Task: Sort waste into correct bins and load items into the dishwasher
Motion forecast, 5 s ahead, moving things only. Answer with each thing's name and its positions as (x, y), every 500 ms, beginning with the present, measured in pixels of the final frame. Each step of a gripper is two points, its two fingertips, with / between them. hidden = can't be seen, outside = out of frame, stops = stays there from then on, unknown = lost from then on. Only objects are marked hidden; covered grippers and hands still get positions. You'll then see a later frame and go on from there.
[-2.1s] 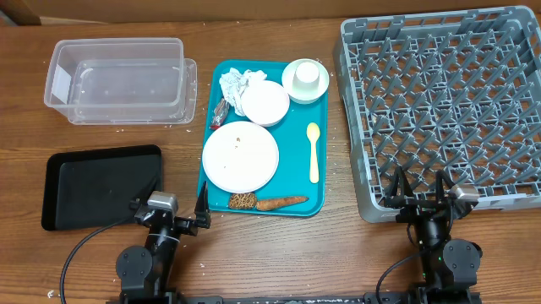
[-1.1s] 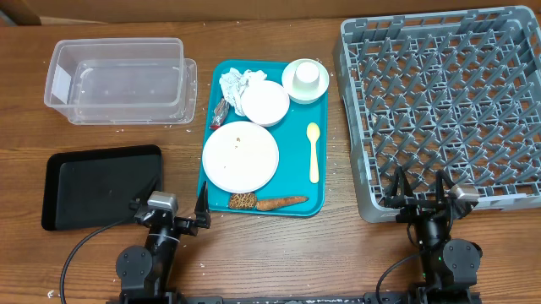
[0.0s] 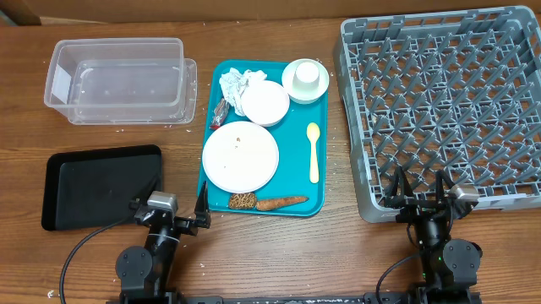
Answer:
robot's left gripper: (160, 175)/(204, 182) (195, 181)/(228, 196) (199, 176)/(228, 198) (192, 163)/(226, 173) (217, 138)/(246, 142) (248, 170)/(289, 175) (245, 160)/(286, 168) (257, 152)/(296, 160) (260, 155)/(297, 172) (260, 154)/(292, 167) (264, 161)/(287, 172)

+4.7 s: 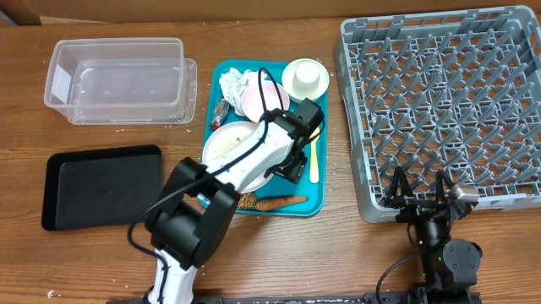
large white plate: (240, 157) (240, 157) (240, 157) (238, 155) (236, 154) (224, 162) (203, 156) (166, 154) (143, 160) (132, 165) (126, 169)
white rice: (237, 157) (237, 157) (236, 157) (235, 155) (232, 154) (221, 161) (199, 156) hidden hidden hidden (120, 177)
robot's left gripper: (259, 160)/(289, 174) (267, 163)/(285, 172) (272, 166)/(279, 170) (272, 168)/(272, 168) (271, 165)/(271, 165) (259, 172)/(259, 172) (253, 158)/(253, 158) (200, 144)/(200, 144) (170, 139)/(170, 139) (156, 138)/(156, 138) (142, 142)/(142, 142)

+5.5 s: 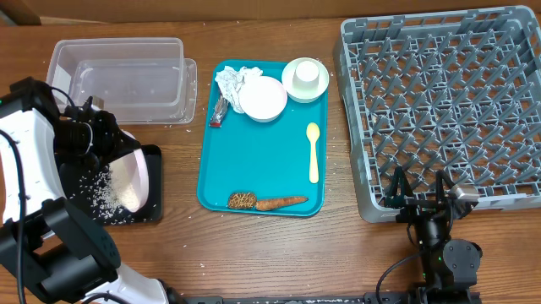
large white plate: (128, 171) (122, 170) (117, 164) (111, 156) (113, 158) (119, 157) (151, 145) (207, 150) (251, 156) stops
robot's left gripper: (140, 145)/(140, 145) (126, 145)/(126, 145) (111, 140)/(111, 140) (103, 137)/(103, 137) (103, 139)/(103, 139) (107, 138)/(107, 138) (166, 130)/(166, 129) (278, 149)/(278, 150) (287, 160)/(287, 160) (271, 158)/(289, 162) (270, 162)/(287, 166)

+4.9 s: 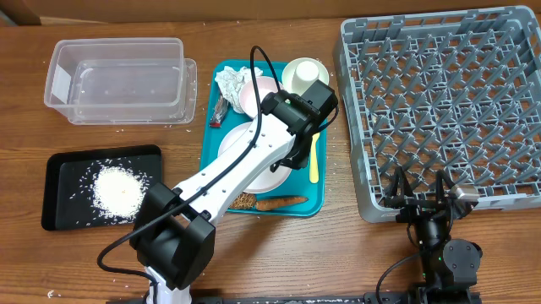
orange carrot: (281, 203) (281, 203) (281, 203) (281, 203) (280, 203) (279, 203) (277, 201) (269, 171) (193, 160) (101, 155) (109, 180)
robot's left gripper: (271, 154)/(288, 158) (273, 179)/(301, 189) (280, 181)/(297, 194) (278, 188)/(294, 203) (275, 193)/(290, 207) (273, 198)/(286, 210) (275, 200)/(279, 204) (271, 171)/(275, 174) (182, 139)/(188, 138) (104, 158)/(109, 153) (109, 183)/(113, 178)

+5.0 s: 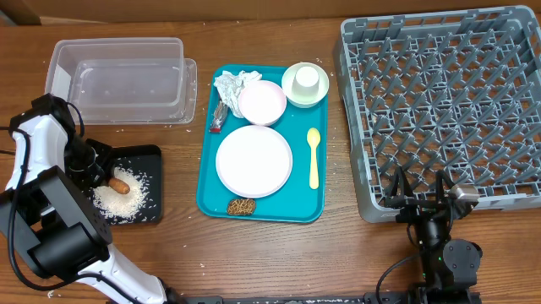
brown textured food piece: (241, 207) (241, 207) (241, 207) (241, 207) (241, 207) (240, 206) (239, 203) (238, 200) (200, 183) (156, 175) (148, 182)
robot's left gripper: (109, 183)/(113, 178) (98, 200)/(121, 166) (131, 170)/(162, 141) (231, 176)/(269, 177) (227, 198)/(259, 200) (222, 204)/(260, 205) (228, 204)/(256, 205) (226, 208)/(251, 209) (196, 173)/(224, 170) (120, 178)/(146, 162) (95, 187)/(119, 164)

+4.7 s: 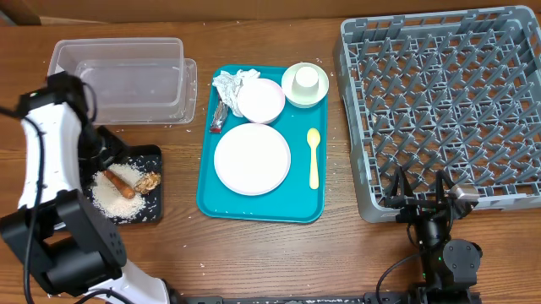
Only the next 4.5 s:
robot's left gripper: (99, 183)/(123, 164) (112, 176)/(138, 155) (210, 138)/(241, 136) (248, 142)/(289, 149) (215, 115)/(255, 115) (206, 111)/(241, 117) (205, 109)/(232, 115) (212, 115)/(229, 118) (218, 117)/(218, 117) (208, 78)/(208, 78)

